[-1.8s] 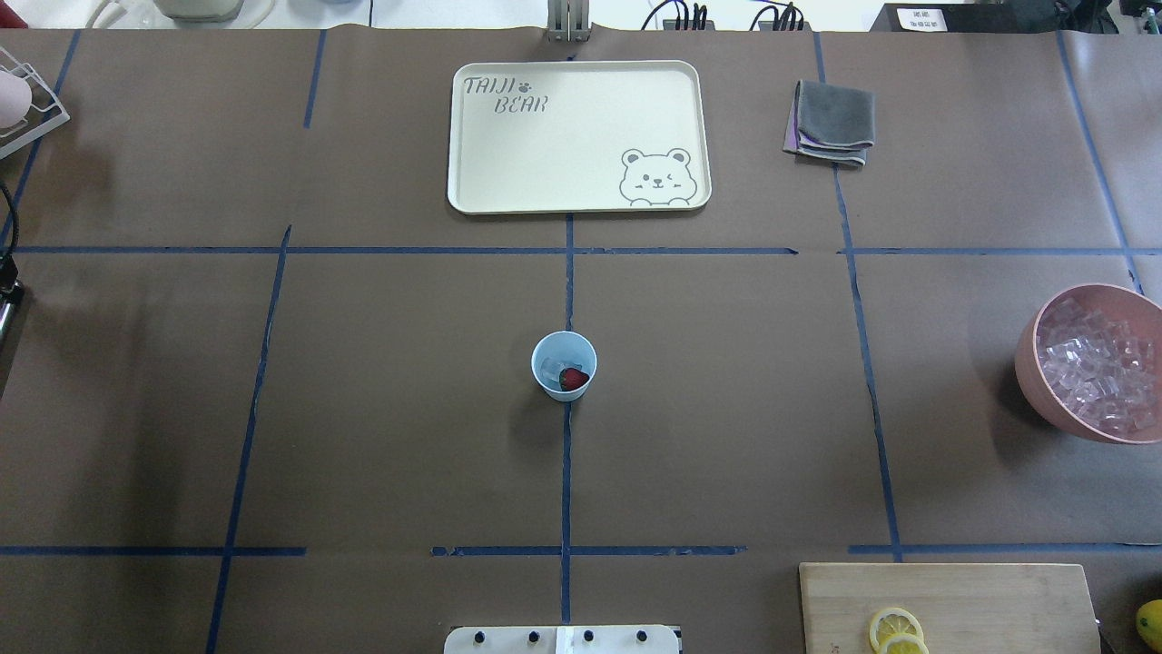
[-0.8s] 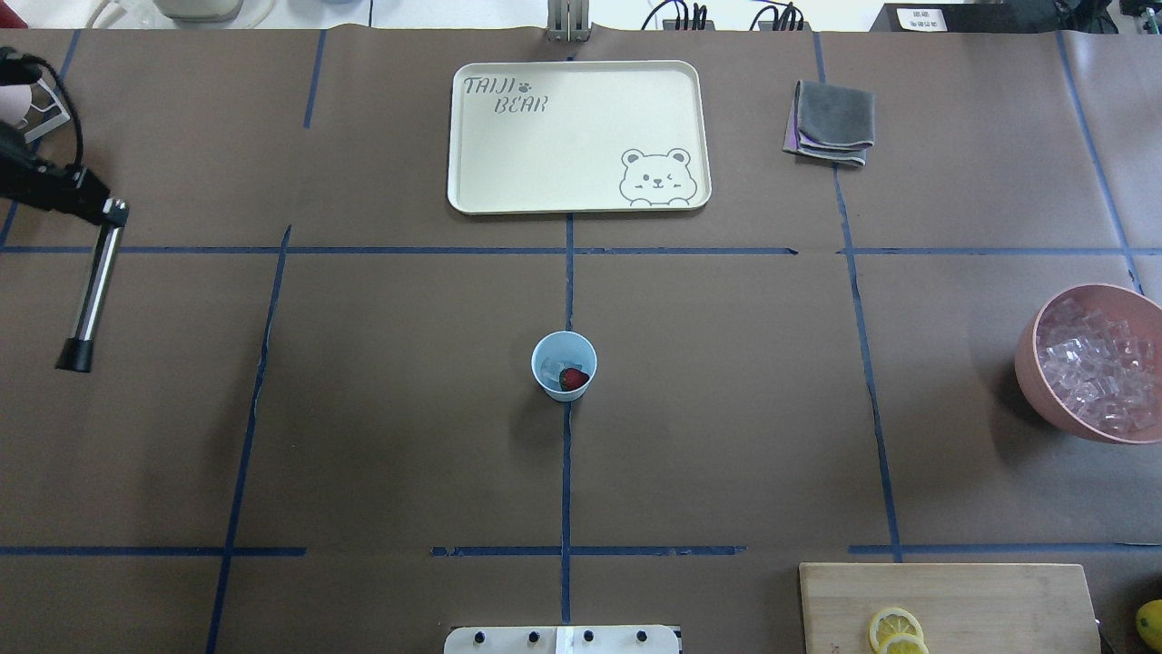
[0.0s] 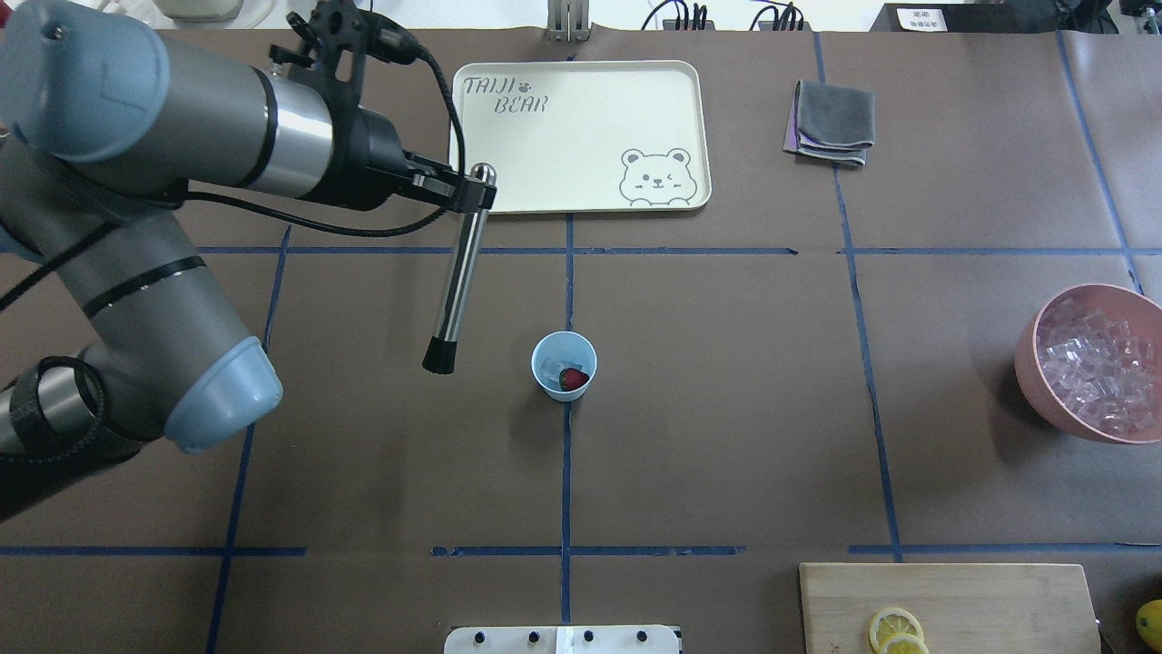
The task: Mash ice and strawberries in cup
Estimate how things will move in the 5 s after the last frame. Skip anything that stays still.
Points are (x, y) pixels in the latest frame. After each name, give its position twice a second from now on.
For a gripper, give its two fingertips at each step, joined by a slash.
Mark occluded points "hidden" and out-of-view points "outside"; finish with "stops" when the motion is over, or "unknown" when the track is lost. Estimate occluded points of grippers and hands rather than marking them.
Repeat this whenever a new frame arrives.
steel muddler with black tip: (461, 271) (528, 219) (554, 235) (556, 272) (562, 303) (568, 323) (579, 320) (591, 286) (517, 221) (353, 215) (175, 241)
robot's left gripper: (471, 189)/(490, 198) (534, 133)/(553, 147) (563, 176)/(581, 192) (554, 211)/(571, 229) (572, 262)/(588, 281) (573, 273)/(589, 291) (577, 278)/(594, 296) (603, 240)/(621, 259) (535, 145)/(556, 163) (391, 120)/(411, 136) (194, 165)/(216, 176)

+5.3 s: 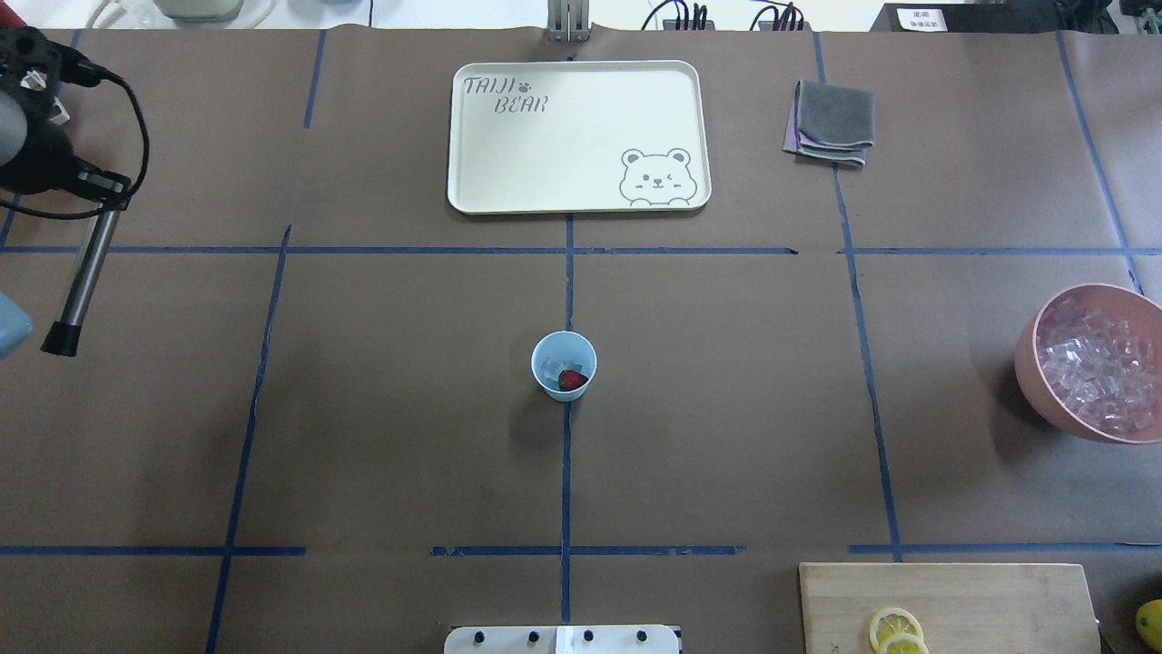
steel muddler with black tip: (87, 273) (14, 305) hidden hidden hidden hidden hidden hidden hidden hidden hidden
robot's left gripper: (103, 194)/(126, 202) (12, 254)/(36, 257) outside/(11, 290) outside outside outside outside outside/(0, 309) outside/(16, 305) outside/(29, 276) outside

